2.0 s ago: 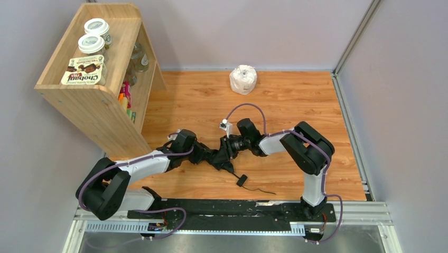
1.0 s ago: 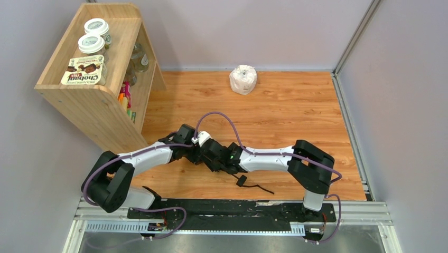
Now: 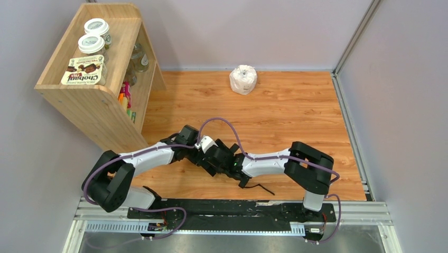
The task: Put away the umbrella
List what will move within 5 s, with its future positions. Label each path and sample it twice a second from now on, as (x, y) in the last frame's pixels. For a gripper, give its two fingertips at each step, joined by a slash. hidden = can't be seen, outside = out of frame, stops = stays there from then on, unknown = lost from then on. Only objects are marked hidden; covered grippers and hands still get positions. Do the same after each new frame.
black folding umbrella: (216, 161) (218, 161) (217, 158) (217, 155) (218, 156) (218, 160) (217, 161) (217, 161) (218, 162) (215, 159) (212, 135)
robot's left gripper: (207, 161)/(211, 157) (208, 161)/(211, 156) (198, 161)/(206, 150) (203, 157)/(211, 146) (209, 154)/(211, 150) (208, 159)/(212, 154) (208, 160)/(212, 155) (206, 162)/(213, 152) (210, 156)/(212, 154) (202, 147)/(205, 144) (201, 114)/(204, 115)
robot's right gripper: (210, 165)/(221, 153) (212, 164)/(217, 159) (213, 162)/(218, 157) (212, 159)/(214, 157) (213, 160)/(216, 159) (209, 167)/(221, 157) (216, 165)/(220, 161) (215, 163)/(218, 159) (213, 164)/(216, 162) (218, 151)/(230, 144) (234, 135)/(245, 129)

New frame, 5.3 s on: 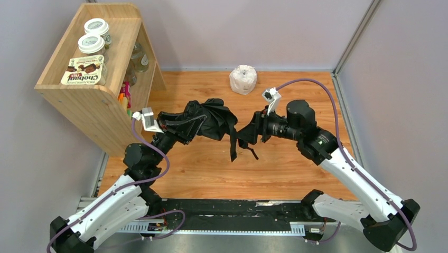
black folding umbrella: (210, 121) (211, 122) (210, 118) (203, 99) (201, 89) (202, 87) (202, 82) (202, 75) (205, 77) (209, 79) (219, 82)
robot's left gripper: (201, 110)/(204, 113) (203, 110)/(207, 115) (200, 112)/(203, 118) (190, 94)/(196, 100) (190, 79)/(193, 80) (190, 79)/(191, 78) (187, 74)/(187, 74) (184, 69)/(184, 69) (186, 67)/(185, 69) (191, 69)/(190, 71) (206, 72)/(206, 75)
robot's right gripper: (235, 135)/(243, 130) (233, 129)/(238, 126) (227, 121)/(227, 121) (211, 106)/(211, 106) (203, 106)/(203, 106) (203, 101)/(203, 101) (207, 109)/(210, 106) (238, 136)/(250, 128) (238, 116)/(237, 131) (236, 109)/(230, 129) (234, 111)/(229, 130)

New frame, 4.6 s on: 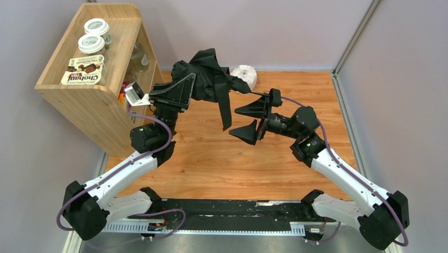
black folding umbrella: (211, 80) (222, 82) (221, 78) (224, 78) (223, 77) (221, 77) (222, 79) (224, 82) (226, 81) (231, 85) (242, 113)
robot's left gripper: (193, 69)/(193, 72) (206, 71)/(206, 75) (207, 67)/(208, 71) (211, 67)/(213, 70) (211, 66)/(212, 70) (206, 64)/(208, 67) (211, 69)/(212, 73) (212, 70)/(214, 74) (215, 71)/(216, 75) (219, 68)/(219, 68) (235, 103)/(233, 101)
robot's right gripper: (235, 111)/(229, 130) (235, 113)/(229, 132) (235, 115)/(230, 134) (236, 117)/(231, 131) (236, 115)/(231, 130) (238, 118)/(233, 135) (238, 121)/(235, 132) (236, 123)/(234, 130) (234, 124)/(234, 126) (233, 116)/(233, 116) (233, 109)/(233, 109)

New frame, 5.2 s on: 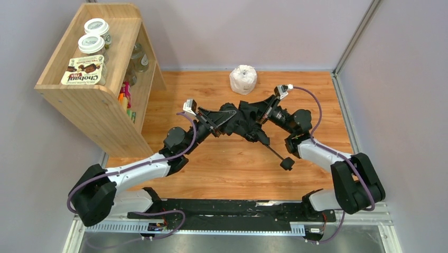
black folding umbrella: (246, 124) (235, 137) (232, 137) (228, 150) (227, 139) (228, 111) (230, 97) (233, 95) stops
robot's left gripper: (237, 115)/(236, 112) (227, 128)/(227, 125) (220, 127)/(222, 122) (214, 145)/(218, 141) (218, 127)/(220, 126) (210, 91)/(211, 93) (220, 85)/(221, 87) stops
robot's right gripper: (241, 105)/(241, 105) (245, 110)/(245, 110) (242, 110)/(242, 110) (239, 120)/(239, 120) (261, 118)/(273, 127) (257, 123)/(256, 143) (249, 123)/(246, 142) (250, 124)/(246, 136) (247, 121)/(244, 133) (248, 117)/(243, 130) (251, 120)/(245, 134)

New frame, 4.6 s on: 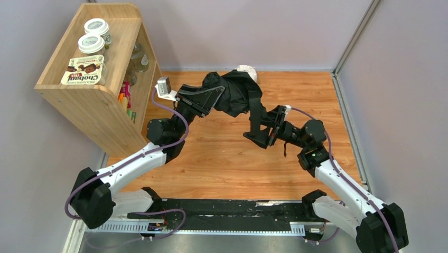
black folding umbrella: (234, 94) (234, 93) (235, 93) (238, 93) (242, 94) (251, 103) (251, 116) (253, 131) (240, 137) (235, 145) (232, 151)
robot's left gripper: (222, 82)/(222, 85) (221, 81)/(221, 84) (222, 80)/(223, 83) (227, 81)/(227, 83) (229, 83)/(229, 85) (240, 89)/(239, 90) (254, 97)/(253, 98) (249, 121)/(249, 119) (231, 130)/(231, 127) (225, 137)/(227, 133) (220, 145)/(223, 141)
robot's right gripper: (249, 118)/(244, 132) (250, 120)/(244, 136) (250, 122)/(245, 135) (248, 124)/(246, 130) (246, 123)/(246, 123) (239, 119)/(239, 119) (243, 111)/(243, 111) (255, 106)/(255, 106) (249, 117)/(249, 117) (242, 132)/(242, 132) (234, 142)/(234, 142)

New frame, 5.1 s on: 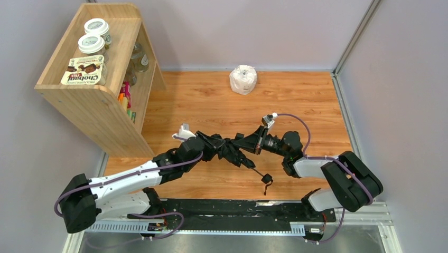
black folding umbrella: (232, 152) (229, 161) (227, 164) (226, 165) (225, 165) (224, 164) (221, 164) (217, 159) (213, 143) (209, 126) (210, 129)
robot's left gripper: (220, 145)/(223, 141) (215, 156)/(218, 151) (214, 159)/(217, 154) (214, 158)/(217, 154) (213, 157)/(216, 153) (210, 156)/(214, 152) (206, 155)/(209, 151) (205, 157)/(208, 153) (204, 157)/(208, 153) (203, 113)/(210, 114) (209, 131)/(215, 133)
robot's right gripper: (234, 141)/(234, 141) (233, 152)/(233, 152) (228, 155)/(228, 155) (227, 158)/(227, 158) (224, 161)/(224, 161) (220, 162)/(220, 162) (214, 161)/(214, 161) (213, 168)/(213, 167) (229, 169)/(231, 167) (252, 148)/(255, 147) (258, 148)/(262, 147)

